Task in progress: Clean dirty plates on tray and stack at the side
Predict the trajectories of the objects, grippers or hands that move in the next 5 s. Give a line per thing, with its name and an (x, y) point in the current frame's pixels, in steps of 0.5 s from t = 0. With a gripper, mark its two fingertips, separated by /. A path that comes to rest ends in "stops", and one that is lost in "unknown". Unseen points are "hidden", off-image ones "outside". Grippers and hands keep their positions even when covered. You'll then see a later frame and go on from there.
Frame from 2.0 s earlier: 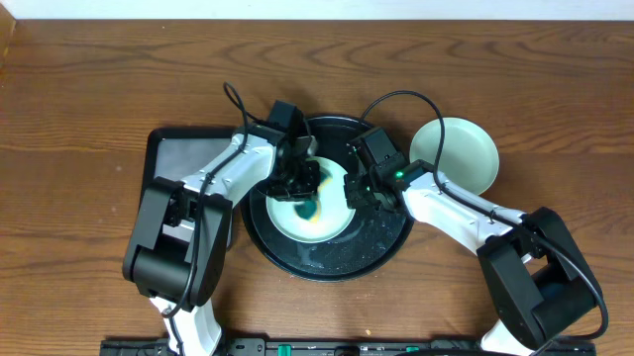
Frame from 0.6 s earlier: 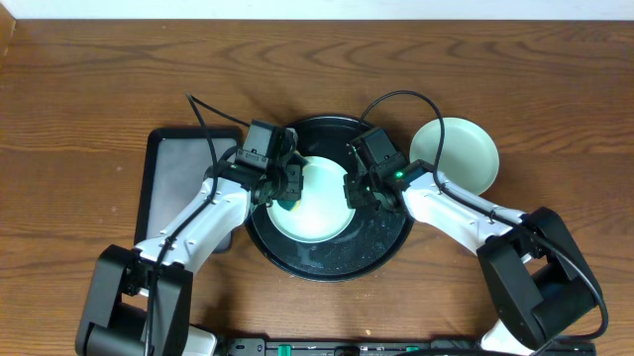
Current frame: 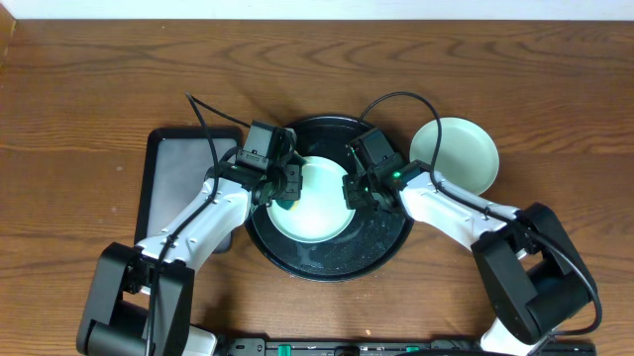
green and yellow sponge: (290, 182) (288, 182) (305, 191) (305, 187) (305, 184) (305, 180) (297, 181) (300, 192) (304, 194) (241, 190) (173, 205)
robot's left gripper: (290, 179)/(293, 179) (288, 179)/(291, 179) (307, 192)/(309, 192) (304, 167)/(306, 168) (296, 171)/(298, 171) (310, 180)/(313, 181) (302, 176)/(304, 176) (292, 191)/(294, 191) (322, 201)/(324, 200) (233, 193)/(235, 192) (151, 211)/(153, 209)

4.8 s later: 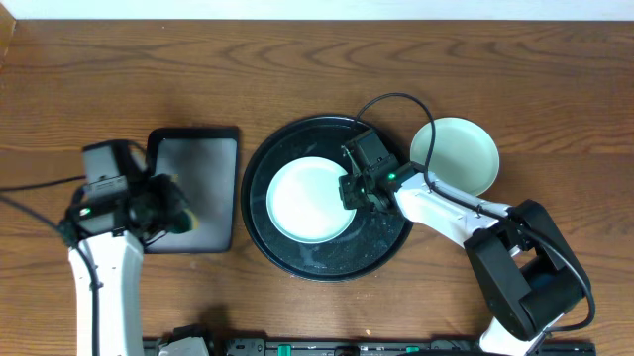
pale green plate: (311, 200) (305, 192) (293, 181) (273, 162) (239, 137) (196, 116) (174, 125) (183, 112) (189, 110) (216, 132) (307, 128)
green and yellow sponge: (178, 205) (165, 205) (158, 208) (156, 212) (154, 213) (151, 216) (152, 216) (152, 216) (152, 216) (154, 212) (178, 195)
robot's left gripper: (171, 204)/(173, 202) (160, 206)/(162, 204) (157, 206)/(160, 204) (155, 211)/(158, 209) (156, 213)/(158, 210) (150, 215)/(153, 213) (151, 216)/(153, 214) (151, 216)/(153, 214) (151, 216)/(153, 214) (151, 213)/(154, 211) (175, 197)/(178, 196)
robot's right gripper: (346, 191)/(350, 191) (342, 185)/(342, 185) (335, 168)/(335, 168) (317, 148)/(317, 148) (294, 127)/(294, 127) (242, 104)/(242, 104) (208, 102)/(208, 102) (207, 93)/(207, 93) (215, 91)/(215, 91) (252, 111)/(252, 111) (327, 93)/(327, 93)

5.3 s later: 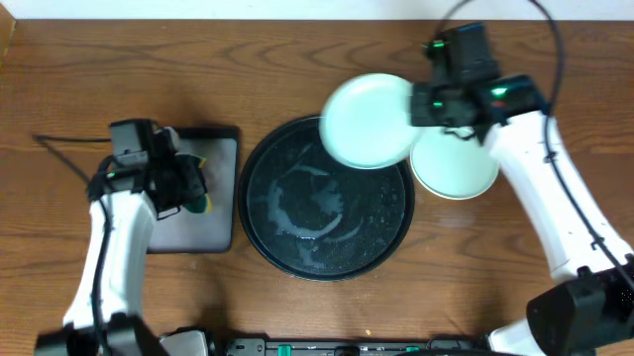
pale green plate: (369, 122) (447, 150) (450, 153) (453, 156) stops
robot's right gripper: (422, 106)/(422, 106) (495, 149)/(495, 149) (496, 160)/(496, 160) (488, 157)/(515, 165) (409, 155)/(422, 154) (398, 189)/(413, 187) (406, 196)/(419, 195) (408, 200)/(415, 200) (410, 198)/(411, 198) (408, 198)/(410, 198) (401, 203)/(408, 202)

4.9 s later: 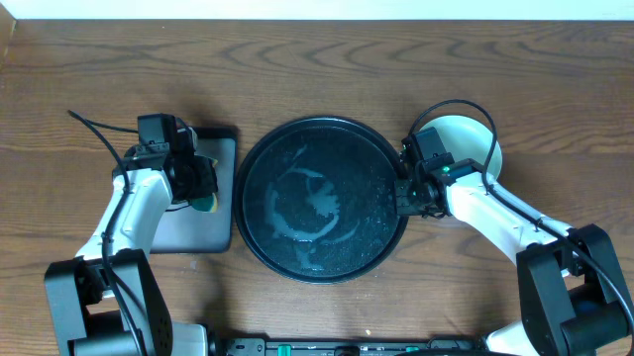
pale green plate: (458, 157) (458, 157) (455, 158) (455, 158) (455, 158) (456, 158) (456, 159) (455, 166) stops
pale green plate: (457, 158) (457, 158) (455, 159) (455, 159) (455, 159) (456, 159) (456, 160) (455, 167) stops
robot's left gripper: (201, 184)/(207, 182) (199, 184)/(205, 182) (192, 189)/(200, 187) (191, 189)/(200, 187) (191, 189)/(201, 187) (191, 189)/(201, 187) (191, 189)/(201, 187) (191, 189)/(201, 187) (191, 189)/(201, 187) (191, 190)/(201, 187) (188, 195)/(209, 191)
robot's right gripper: (402, 203)/(407, 202) (394, 194)/(410, 192) (427, 158)/(452, 157) (415, 166)/(438, 166) (407, 169)/(420, 169) (420, 191)/(439, 186) (426, 197)/(434, 193) (429, 199)/(432, 197) (421, 205)/(431, 198) (417, 178)/(433, 170) (416, 177)/(434, 169)

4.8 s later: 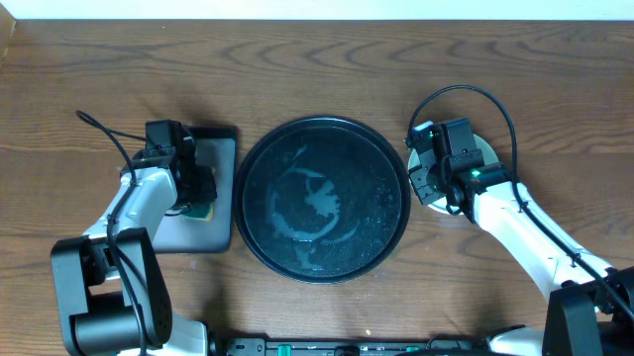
robot's left gripper: (191, 194)/(206, 191) (172, 175)/(203, 168) (163, 168)/(201, 159) stops
robot's right gripper: (416, 177)/(433, 169) (405, 179)/(444, 163) (403, 180)/(446, 162) (403, 179)/(446, 162) (403, 180)/(446, 162) (406, 175)/(451, 156) (429, 222)/(477, 205) (450, 265)/(498, 256) (459, 198)/(517, 190) (497, 186)/(573, 181) (465, 199)/(525, 190)

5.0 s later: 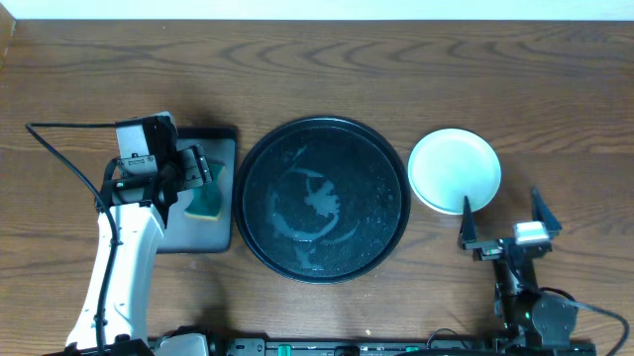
robot's left gripper: (163, 168)/(201, 159) (163, 168)/(201, 159) (163, 168)/(201, 159) (163, 168)/(201, 159) (163, 168)/(201, 159) (163, 168)/(201, 159) (163, 168)/(201, 159) (158, 164)/(198, 154) (157, 163)/(197, 153) (142, 154)/(185, 144) (114, 161)/(165, 150)
robot's right gripper: (465, 199)/(525, 190) (457, 207)/(513, 198) (476, 200)/(532, 202) stops

